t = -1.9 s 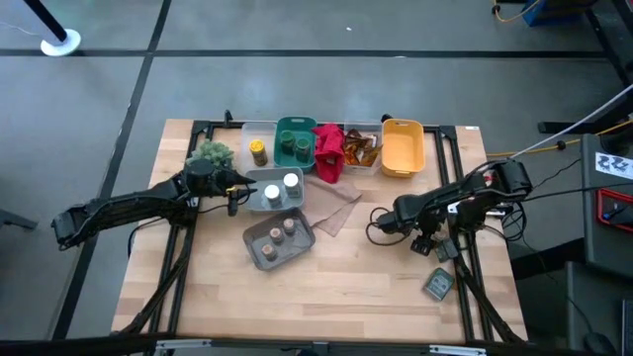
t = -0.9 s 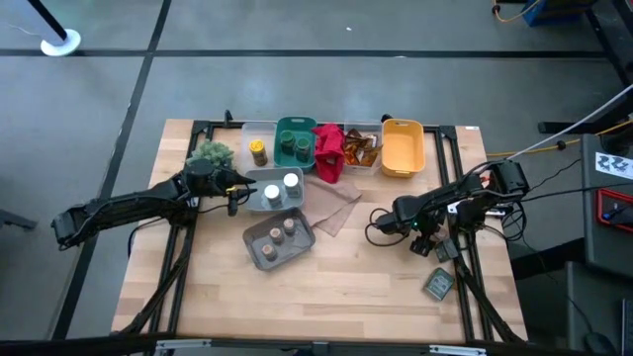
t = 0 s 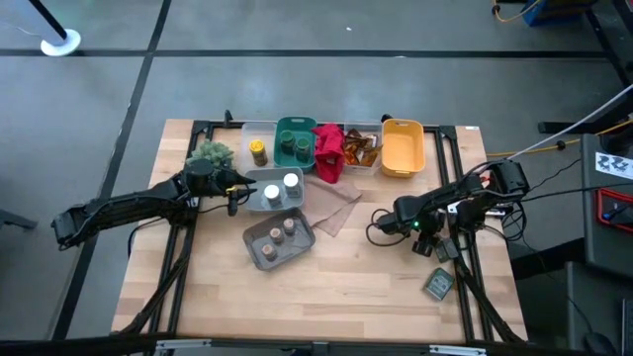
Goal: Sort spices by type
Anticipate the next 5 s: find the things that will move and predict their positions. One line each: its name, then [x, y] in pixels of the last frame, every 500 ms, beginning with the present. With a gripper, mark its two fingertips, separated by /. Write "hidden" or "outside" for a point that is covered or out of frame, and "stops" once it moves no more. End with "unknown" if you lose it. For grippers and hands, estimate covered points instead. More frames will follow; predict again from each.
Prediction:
robot's right gripper: [438, 239]/[441, 229] [427, 242]/[430, 232] [431, 240]/[434, 230] [434, 233]/[438, 222] [436, 247]/[445, 225] [437, 244]/[445, 223] [435, 248]/[446, 229] [430, 250]/[445, 233] [422, 255]/[439, 240] [422, 258]/[439, 243] [424, 260]/[440, 244]

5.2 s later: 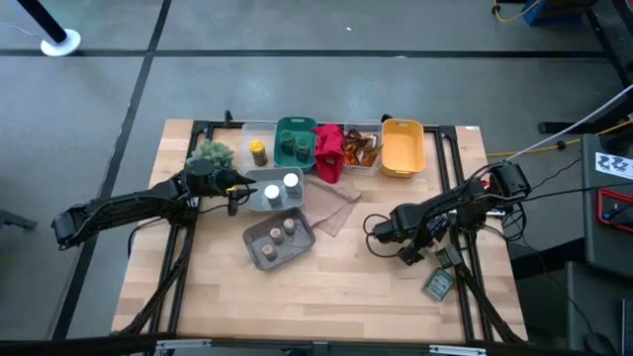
small silver-lidded spice jar: [269, 252] [269, 252] [269, 252] [269, 252] [269, 252] [269, 252] [269, 252] [271, 253] [274, 255] [279, 257] [281, 258]
robot's right gripper: [424, 258]/[439, 242] [426, 257]/[437, 246] [421, 257]/[431, 248] [393, 250]/[402, 242] [352, 229]/[361, 223] [317, 228]/[324, 219] [302, 233]/[306, 221] [304, 240]/[307, 229] [302, 239]/[304, 228] stops

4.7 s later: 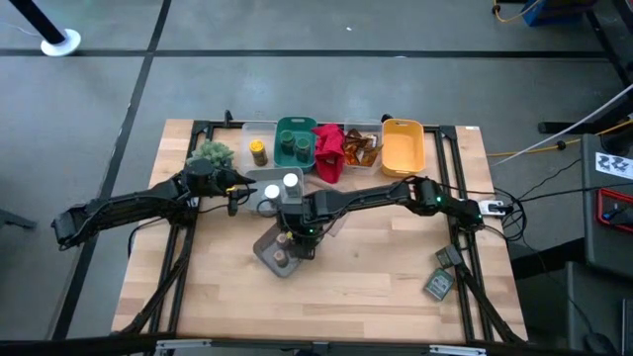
robot's left gripper: [256, 184]/[257, 191] [256, 184]/[257, 191] [256, 184]/[257, 191] [258, 179]/[259, 186] [258, 178]/[259, 185] [255, 173]/[256, 181] [246, 173]/[245, 182] [242, 182]/[241, 190] [248, 182]/[248, 190] stops
robot's right gripper: [302, 242]/[304, 230] [300, 242]/[302, 229] [300, 242]/[302, 229] [300, 241]/[302, 228] [300, 242]/[302, 230] [299, 240]/[302, 228] [298, 243]/[302, 231] [296, 242]/[299, 230] [286, 242]/[290, 230] stops

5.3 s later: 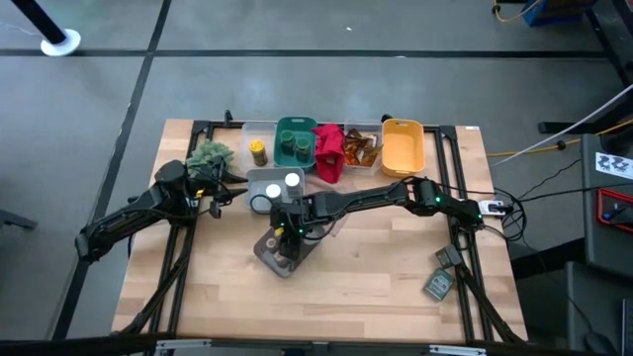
robot's right gripper: [283, 241]/[287, 229] [284, 242]/[288, 226] [302, 242]/[306, 225] [332, 245]/[332, 226] [336, 233]/[335, 213] [388, 215]/[396, 197] [397, 220]/[410, 205] [417, 241]/[433, 230] [444, 259]/[463, 251] [444, 262]/[462, 254] [435, 265]/[450, 258]

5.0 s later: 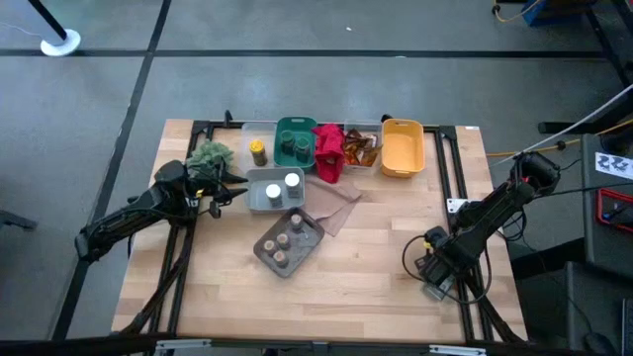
robot's right gripper: [435, 265]/[450, 258] [415, 246]/[421, 244] [387, 212]/[393, 210] [392, 149]/[399, 147] [406, 138]/[413, 136] [401, 145]/[407, 143] [400, 147]/[408, 144] [405, 151]/[419, 145] [408, 145]/[421, 138] [405, 189]/[417, 179] [415, 243]/[430, 235]

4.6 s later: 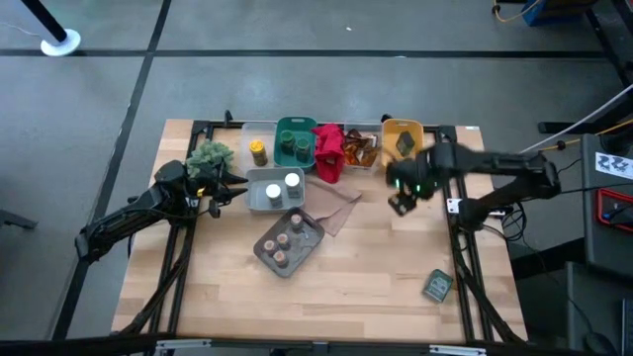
robot's right gripper: [405, 201]/[418, 191] [416, 255]/[432, 248] [422, 298]/[438, 294] [432, 298]/[432, 298] [432, 290]/[432, 290] [429, 293]/[429, 293] [430, 290]/[430, 290] [425, 294]/[425, 294] [431, 291]/[431, 291] [430, 292]/[430, 292] [421, 295]/[421, 295]

